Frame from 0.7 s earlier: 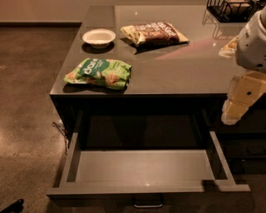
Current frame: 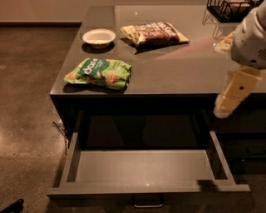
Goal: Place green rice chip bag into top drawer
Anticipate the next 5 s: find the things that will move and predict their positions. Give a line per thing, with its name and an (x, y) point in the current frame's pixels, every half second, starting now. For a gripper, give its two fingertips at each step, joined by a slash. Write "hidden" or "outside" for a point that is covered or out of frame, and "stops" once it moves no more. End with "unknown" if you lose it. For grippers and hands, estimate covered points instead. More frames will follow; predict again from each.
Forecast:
green rice chip bag: (99, 74) (99, 74) (99, 74) (99, 74) (99, 74) (97, 73) (95, 73) (94, 73) (97, 73) (100, 79) (106, 105)
robot gripper: (221, 114)/(217, 48) (197, 101)/(195, 42) (172, 88)/(174, 36) (149, 92)/(155, 43) (124, 94)/(133, 48) (117, 91)/(125, 56) (110, 89)/(117, 64) (106, 85)/(112, 68) (111, 83)/(116, 67) (117, 89)/(121, 72) (121, 115)/(125, 97)

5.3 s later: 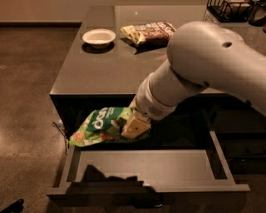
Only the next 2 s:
green rice chip bag: (111, 126) (114, 138) (120, 142) (128, 149) (136, 160)
robot gripper: (125, 135)/(128, 117) (127, 148)/(130, 130) (127, 148)/(131, 128) (130, 149)/(137, 119) (135, 155)/(149, 102)

